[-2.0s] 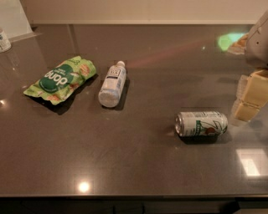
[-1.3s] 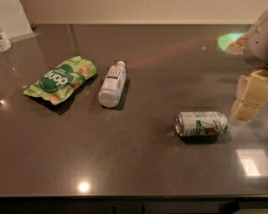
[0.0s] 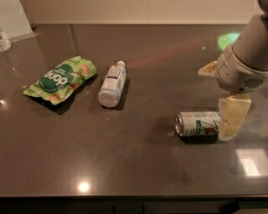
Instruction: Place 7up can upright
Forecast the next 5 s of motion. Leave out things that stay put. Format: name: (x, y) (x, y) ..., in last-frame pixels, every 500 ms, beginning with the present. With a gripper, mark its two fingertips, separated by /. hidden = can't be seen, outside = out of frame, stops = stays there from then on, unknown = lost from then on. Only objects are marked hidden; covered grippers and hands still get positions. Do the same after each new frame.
7up can: (201, 124) (201, 124) (201, 124) (201, 124) (201, 124) (201, 124) (201, 124) (201, 124) (201, 121) (198, 107) (191, 91)
robot gripper: (224, 140)/(198, 73) (224, 140)/(195, 76) (226, 139)/(195, 77) (228, 144)/(197, 84) (227, 149)/(197, 88) (223, 153)/(195, 92) (218, 158)/(193, 96) (208, 144)/(194, 108) (204, 134)/(194, 110) (203, 120)/(192, 95) (198, 103)/(184, 79)

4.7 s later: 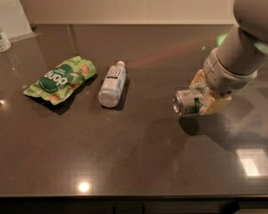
7up can: (197, 101) (188, 86) (186, 80) (186, 79) (184, 73) (183, 66) (183, 60) (184, 58) (180, 56) (180, 57) (182, 60)
robot gripper: (202, 114)/(190, 89) (197, 98)/(181, 73) (195, 91)/(177, 67) (195, 89)/(176, 66) (194, 82)/(175, 61) (191, 74)/(173, 55) (188, 69)/(173, 53) (186, 64)/(172, 53) (182, 59)/(168, 54) (182, 59)/(167, 56) (184, 59)/(169, 59)

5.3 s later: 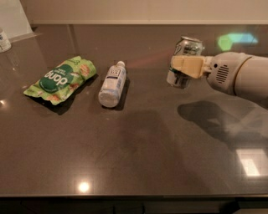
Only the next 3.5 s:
7up can: (185, 62) (187, 67) (188, 72) (189, 76) (191, 80) (192, 83) (193, 84) (194, 86)
robot gripper: (186, 59)/(172, 62) (188, 63)/(174, 69) (191, 67)/(176, 75) (194, 70)/(177, 80) (196, 74)/(178, 84) (198, 77)/(180, 87) (199, 79)/(181, 89) (201, 80)/(182, 90)

